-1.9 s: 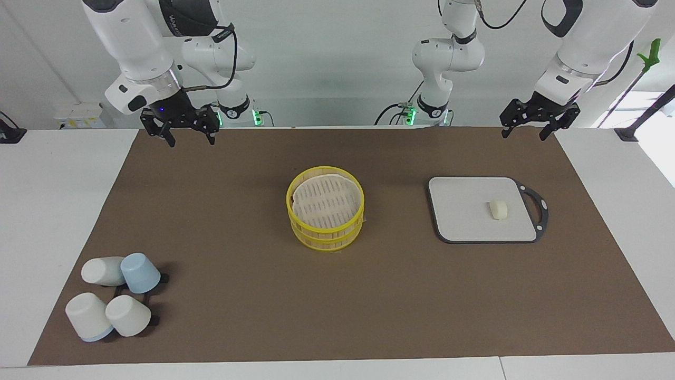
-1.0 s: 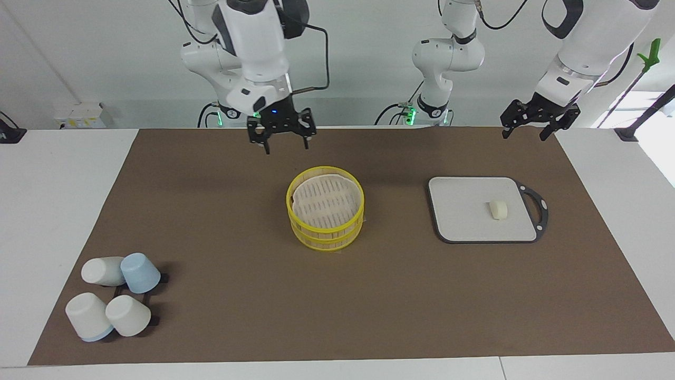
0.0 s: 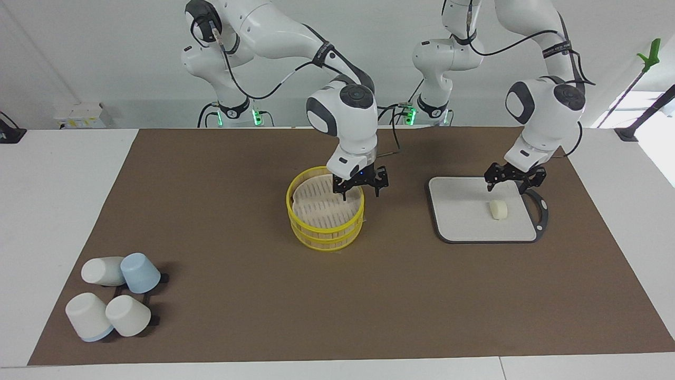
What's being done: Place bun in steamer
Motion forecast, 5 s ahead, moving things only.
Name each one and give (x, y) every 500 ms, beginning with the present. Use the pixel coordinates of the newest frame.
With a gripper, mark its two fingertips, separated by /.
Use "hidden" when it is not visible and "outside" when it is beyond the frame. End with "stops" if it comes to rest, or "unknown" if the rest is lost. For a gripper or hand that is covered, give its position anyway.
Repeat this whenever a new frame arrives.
yellow-rimmed bamboo steamer lid: (325, 202) (326, 202) (304, 197) (205, 192) (174, 191) (174, 191) (177, 192) (182, 194) (192, 198) (256, 201) (322, 199)
small white bun: (498, 210) (499, 211) (499, 211) (499, 209) (463, 213) (390, 218) (349, 220) (343, 221) (340, 222) hidden hidden
robot's left gripper: (490, 193)/(519, 196) (487, 212)/(516, 214) (486, 213)/(513, 215) (491, 210)/(500, 211) (479, 213)/(485, 213) (361, 221)/(367, 220) (337, 226)/(344, 225) (324, 224)/(351, 221) (394, 191)/(425, 187) (506, 153)/(538, 150) (518, 130)/(551, 129)
robot's right gripper: (347, 199)/(376, 196) (360, 199)/(365, 198) (348, 193)/(351, 193) (244, 177)/(247, 176) (221, 181)/(224, 180) (221, 181)/(224, 180) (221, 181)/(224, 180) (221, 181)/(224, 180) (248, 188)/(251, 187) (349, 183)/(352, 182) (357, 193)/(359, 192)

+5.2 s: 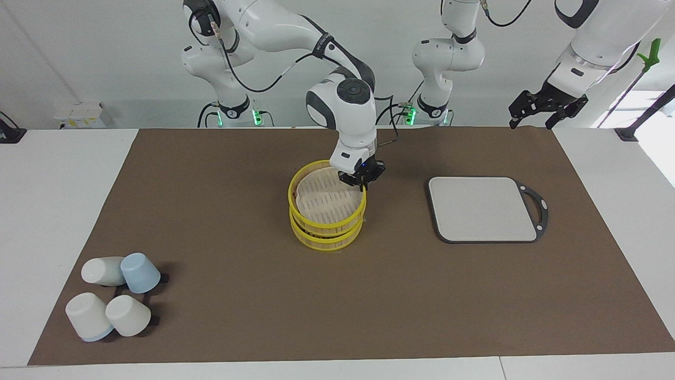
robot's left gripper: (514, 126)/(548, 126) (503, 131)/(536, 132) (505, 128)/(539, 129) (503, 130)/(538, 132) stops
robot's right gripper: (362, 190)/(364, 190) (358, 195)/(360, 195) (361, 197)/(363, 197) (363, 196)/(365, 195) (361, 196)/(363, 195) (361, 199)/(364, 198) (353, 198)/(374, 194) (305, 188)/(339, 183) (196, 139)/(234, 137) (191, 137)/(228, 135) (170, 147)/(207, 147)

